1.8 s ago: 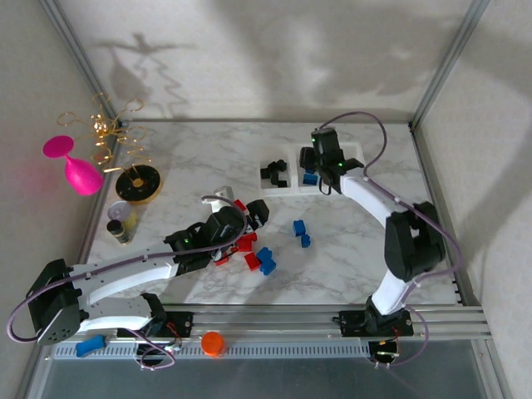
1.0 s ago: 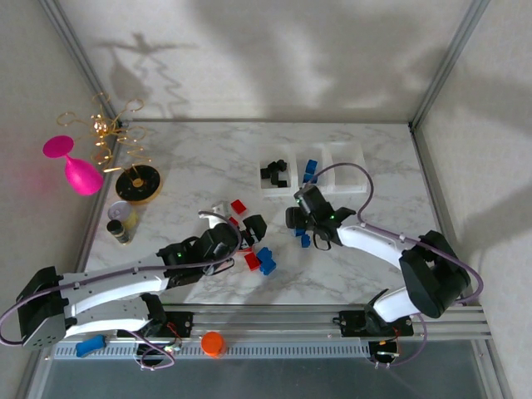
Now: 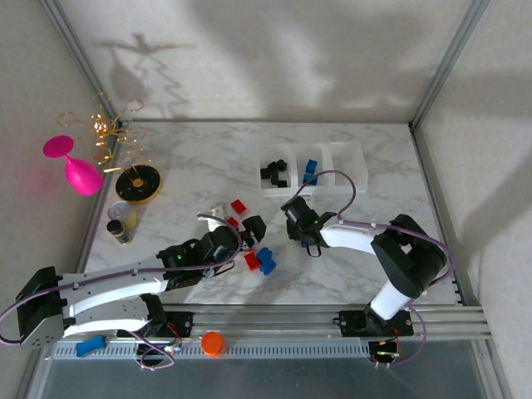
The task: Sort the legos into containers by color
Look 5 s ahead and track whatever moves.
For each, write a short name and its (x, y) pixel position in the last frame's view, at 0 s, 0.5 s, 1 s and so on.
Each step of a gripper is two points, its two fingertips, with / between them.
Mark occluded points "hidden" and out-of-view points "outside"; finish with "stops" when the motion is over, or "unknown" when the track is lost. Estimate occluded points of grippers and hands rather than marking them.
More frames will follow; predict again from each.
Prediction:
robot's left gripper: (236, 229)/(259, 219) (234, 229)/(259, 219) (236, 217)/(262, 208) (235, 213)/(261, 203) (235, 212)/(260, 203) (237, 212)/(262, 202) (240, 225)/(265, 217) (240, 234)/(265, 226) (239, 234)/(264, 225) (238, 233)/(263, 225) (238, 220)/(263, 211)
robot's right gripper: (294, 227)/(304, 226) (296, 209)/(305, 209) (307, 171)/(316, 172) (308, 161)/(316, 161) (308, 156)/(318, 156) (307, 147)/(322, 148) (299, 203)/(318, 204) (297, 242)/(315, 241) (303, 243)/(312, 243) (302, 231)/(309, 231) (314, 190)/(320, 191)

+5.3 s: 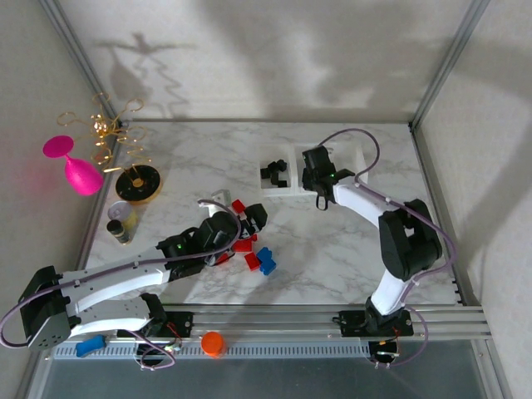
robot's left gripper: (235, 216)/(260, 207) (233, 214)/(258, 204) (237, 211)/(261, 201) (237, 212)/(261, 202) (219, 225)/(242, 214) (206, 232)/(230, 220) (204, 232)/(228, 220) (204, 232)/(227, 220) (203, 233)/(227, 221) (212, 227)/(237, 216) (227, 217)/(252, 206)
robot's right gripper: (313, 178)/(319, 179) (312, 173)/(318, 173) (307, 167)/(319, 169) (299, 173)/(314, 174) (271, 228)/(289, 223) (259, 255)/(276, 244) (255, 257)/(272, 246) (257, 256)/(270, 247) (262, 251)/(272, 246) (291, 206)/(302, 205) (312, 165)/(323, 167)

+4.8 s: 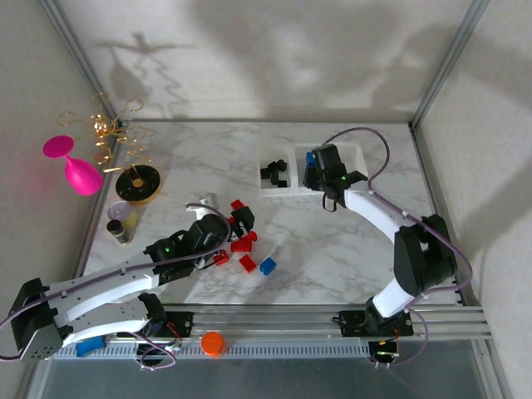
robot's left gripper: (222, 220)/(247, 210) (232, 214)/(257, 204) (235, 213)/(261, 204) (233, 212)/(259, 202) (218, 223)/(242, 213) (205, 230)/(228, 218) (203, 232)/(225, 220) (202, 232)/(225, 221) (205, 227)/(228, 216) (215, 217)/(241, 207) (220, 213)/(246, 204)
robot's right gripper: (311, 176)/(322, 177) (306, 155)/(317, 156) (298, 156)/(314, 157) (288, 175)/(307, 175) (271, 235)/(291, 230) (259, 262)/(277, 252) (260, 271)/(275, 262) (263, 268)/(274, 262) (278, 225)/(290, 223) (308, 179)/(320, 180) (309, 162)/(320, 164)

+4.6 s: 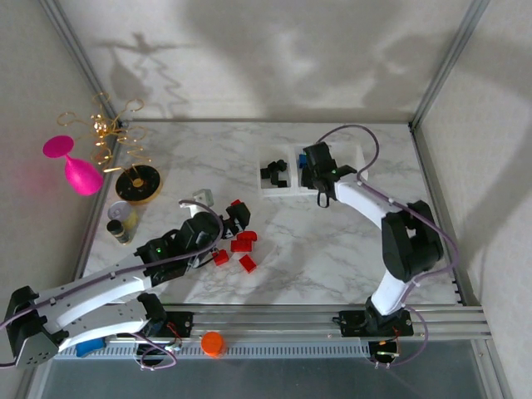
robot's left gripper: (217, 215)/(242, 205) (220, 213)/(246, 204) (220, 211)/(246, 202) (217, 211)/(243, 201) (204, 223)/(229, 212) (195, 228)/(220, 216) (194, 228)/(218, 216) (194, 228)/(218, 216) (194, 228)/(218, 216) (199, 227)/(223, 216) (219, 221)/(244, 211)
robot's right gripper: (309, 176)/(320, 177) (308, 162)/(319, 163) (304, 158)/(319, 160) (291, 166)/(309, 167) (256, 223)/(276, 219) (234, 233)/(259, 228) (238, 233)/(260, 230) (239, 234)/(261, 231) (242, 234)/(259, 232) (256, 218)/(273, 218) (322, 180)/(339, 185)

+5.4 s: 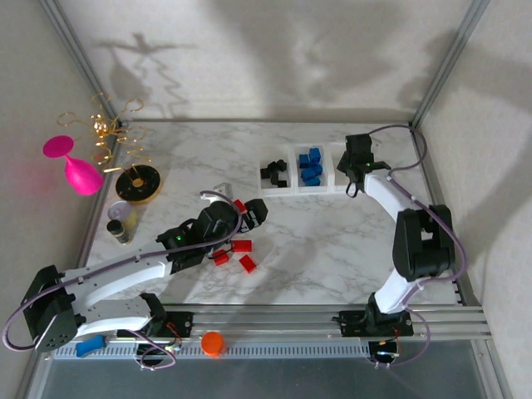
robot's left gripper: (236, 212)/(261, 203) (241, 210)/(267, 202) (242, 207)/(267, 199) (226, 213)/(251, 204) (204, 224)/(228, 212) (192, 228)/(215, 215) (189, 228)/(212, 215) (189, 229)/(212, 216) (188, 228)/(211, 215) (188, 228)/(211, 215) (209, 225)/(234, 215)
robot's right gripper: (348, 162)/(364, 170) (342, 149)/(359, 156) (339, 148)/(359, 156) (298, 187)/(321, 191) (260, 234)/(280, 230) (230, 241)/(252, 235) (233, 244)/(256, 239) (236, 245)/(262, 240) (235, 246)/(258, 242) (241, 245)/(258, 241) (281, 210)/(299, 211)

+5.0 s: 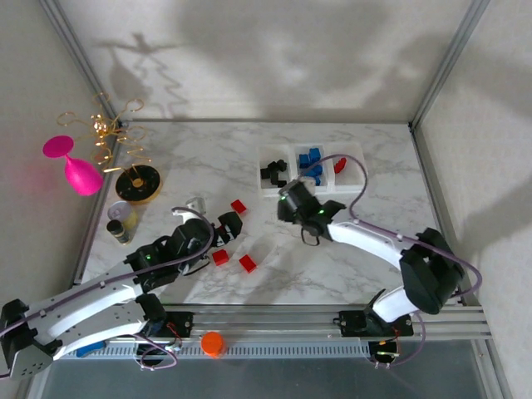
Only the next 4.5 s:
robot's left gripper: (211, 225)/(235, 215) (239, 221)/(265, 215) (244, 217)/(270, 211) (244, 215)/(270, 209) (244, 215)/(270, 209) (217, 216)/(243, 207) (194, 224)/(218, 213) stops
robot's right gripper: (285, 208)/(303, 209) (345, 172)/(362, 179) (340, 149)/(356, 155) (337, 150)/(355, 157) (337, 139)/(358, 146) (299, 174)/(322, 178) (247, 212)/(268, 208) (230, 208)/(246, 200) (231, 208)/(241, 202) (237, 205)/(244, 201)

